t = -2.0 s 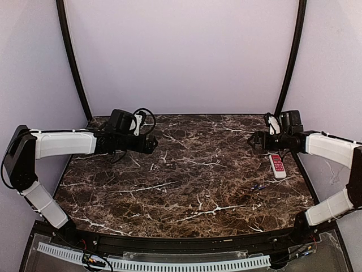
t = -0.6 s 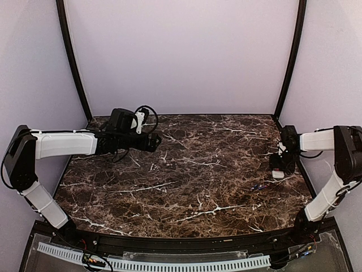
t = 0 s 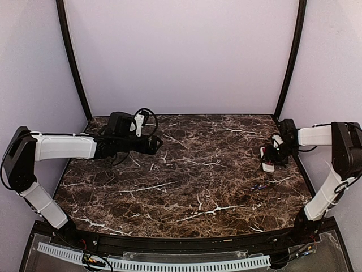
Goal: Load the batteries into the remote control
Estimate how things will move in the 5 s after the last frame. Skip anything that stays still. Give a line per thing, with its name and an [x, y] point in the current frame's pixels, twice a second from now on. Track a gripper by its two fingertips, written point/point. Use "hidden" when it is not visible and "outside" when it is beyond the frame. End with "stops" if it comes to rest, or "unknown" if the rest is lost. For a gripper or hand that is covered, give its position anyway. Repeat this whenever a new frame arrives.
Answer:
white and red remote control: [266, 160] [229, 114] [202, 105] [193, 108] [192, 109] [187, 119] [184, 121] [182, 128] [180, 128] hidden hidden
robot's left gripper: [144, 138]/[162, 143] [154, 128]/[170, 133] [177, 128]/[194, 135] [180, 123]/[196, 130] [172, 114]/[191, 123] [168, 104]/[183, 106] [177, 110]/[184, 110] [176, 112]/[179, 111] [169, 114]/[172, 112] [164, 118]/[167, 116] [164, 117]/[166, 114]
robot's right gripper: [262, 160]/[272, 162] [225, 116]/[231, 119] [198, 107]/[205, 110] [187, 110]/[195, 114] [188, 113]/[196, 115] [184, 124]/[193, 122] [180, 127]/[190, 123] [174, 127]/[190, 117] [175, 133]/[192, 121] [174, 135]/[187, 123] [179, 131]/[184, 126]

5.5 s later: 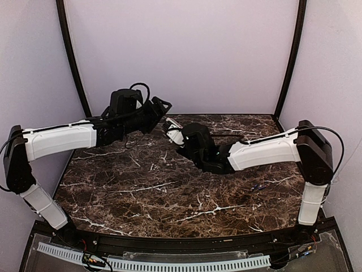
white and red remote control: hidden [203, 105] [195, 111] [193, 108] [193, 108] [193, 117] [194, 133] [194, 144] [194, 158] [194, 162] [196, 161]
white battery cover: hidden [208, 119] [200, 127] [199, 125] [199, 125] [197, 134] [193, 150] [190, 160] [188, 173] stops
robot's left gripper: [159, 118]/[170, 104] [144, 101]/[158, 93] [169, 112]/[174, 116] [187, 122]/[190, 128] [195, 122]/[196, 124] [195, 134]/[195, 135] [190, 145]/[190, 147] [188, 156]/[187, 158] [186, 168]/[186, 170] [187, 171]/[186, 174] [185, 173]/[184, 176]
robot's right gripper: [184, 133]/[186, 132] [205, 110]/[208, 109] [199, 115]/[201, 115] [198, 112]/[199, 112] [197, 113]/[198, 113] [203, 116]/[205, 116] [206, 128]/[207, 125] [204, 132]/[204, 130] [199, 145]/[200, 143] [197, 156]/[198, 155] [196, 157]/[196, 156]

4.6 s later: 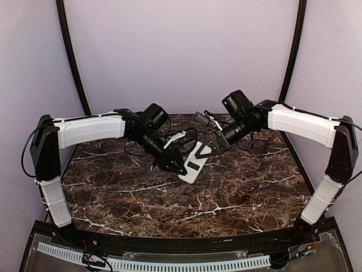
white and red remote control: [195, 162] [197, 159] [204, 142] [203, 126] [201, 125] [199, 125] [199, 124] [200, 124] [201, 125] stops
white battery cover: [188, 177] [190, 173] [193, 152] [190, 133] [188, 132] [186, 131] [185, 130] [186, 130] [187, 131] stops
robot's left gripper: [187, 171]/[186, 174] [186, 170]/[185, 175] [170, 129]/[178, 137] [172, 129]/[178, 127] [182, 132]/[186, 130] [184, 130]/[185, 129] [183, 130]/[186, 129] [184, 130]/[185, 129] [184, 131]/[185, 131] stops
robot's right gripper: [196, 157]/[197, 156] [197, 155]/[197, 155] [211, 138]/[211, 138] [209, 121]/[209, 121] [205, 121]/[205, 122] [205, 120]/[205, 121] [205, 119]/[205, 120] [207, 119]/[207, 120] [207, 120]/[208, 121] stops

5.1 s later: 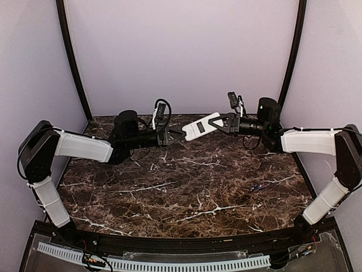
white and red remote control: [203, 126] [205, 127] [205, 127] [204, 129] [208, 130] [216, 129] [232, 133] [241, 137] [241, 141] [232, 149] [220, 156]
white battery cover: [188, 133] [190, 134] [190, 134] [189, 135] [188, 138] [187, 141] [183, 160] [180, 173] [178, 178] [177, 181] [177, 181]
robot's left gripper: [184, 135]/[185, 134] [184, 132]/[185, 132] [181, 135]/[185, 133] [183, 136]/[187, 134] [185, 136]/[186, 136] [186, 136]/[186, 135] [182, 154]/[182, 154] [178, 175]/[180, 175] [171, 176]/[179, 174] [170, 155]/[182, 161] [189, 157]/[193, 164]
robot's right gripper: [210, 122]/[210, 123] [211, 123]/[211, 123] [211, 124]/[211, 124] [209, 124]/[209, 125] [208, 126]/[209, 127] [215, 127]/[216, 128] [240, 127]/[241, 127] [243, 135]/[245, 136] [244, 139]/[245, 140] [237, 144]/[238, 145] [217, 152]/[217, 152]

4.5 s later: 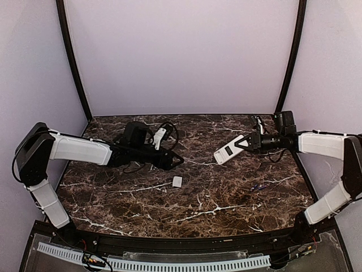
white and red remote control: [231, 150] [219, 156] [207, 163] [204, 164] [194, 138] [186, 122] [185, 126] [185, 132] [186, 139] [188, 146] [186, 144]
robot's left gripper: [171, 155]/[183, 161] [190, 157]/[193, 164] [199, 162]/[200, 166] [201, 164]/[201, 166] [189, 140]/[189, 140] [182, 123]/[183, 124] [181, 122]/[182, 122] [176, 122]/[178, 124] [180, 129]/[181, 130] [184, 138]/[184, 138] [181, 136]/[181, 136]
robot's right gripper: [235, 145]/[236, 146] [217, 153]/[217, 153] [209, 158]/[209, 157] [207, 158]/[206, 157] [217, 135]/[217, 132] [198, 142]/[199, 139] [189, 135]/[189, 135] [190, 142]/[190, 141] [195, 152]/[195, 151] [198, 159]/[199, 158] [207, 155]/[208, 152]

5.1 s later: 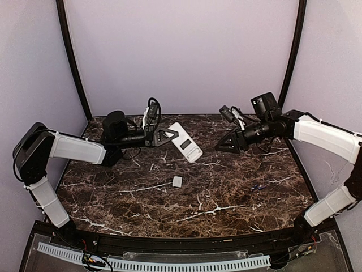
white and red remote control: [184, 142] [181, 141] [180, 141] [179, 142] [178, 141] [178, 140] [178, 140] [177, 140] [176, 140] [175, 151] [174, 162]
robot's left gripper: [178, 135]/[178, 135] [174, 134]/[174, 133] [172, 135]/[173, 134] [172, 135]/[172, 134] [171, 134]/[171, 134] [171, 134]/[171, 133] [170, 133]/[171, 133] [169, 133]/[170, 133] [169, 134]/[169, 133] [168, 139]/[169, 138] [169, 157]/[170, 156]
robot's right gripper: [215, 149]/[218, 145] [234, 167]/[241, 165] [249, 186]/[257, 186] [247, 188]/[255, 188] [248, 188]/[256, 187] [249, 188]/[257, 187] [248, 189]/[256, 188] [246, 188]/[254, 186] [246, 185]/[248, 184] [236, 179]/[238, 179] [216, 166]/[216, 166]

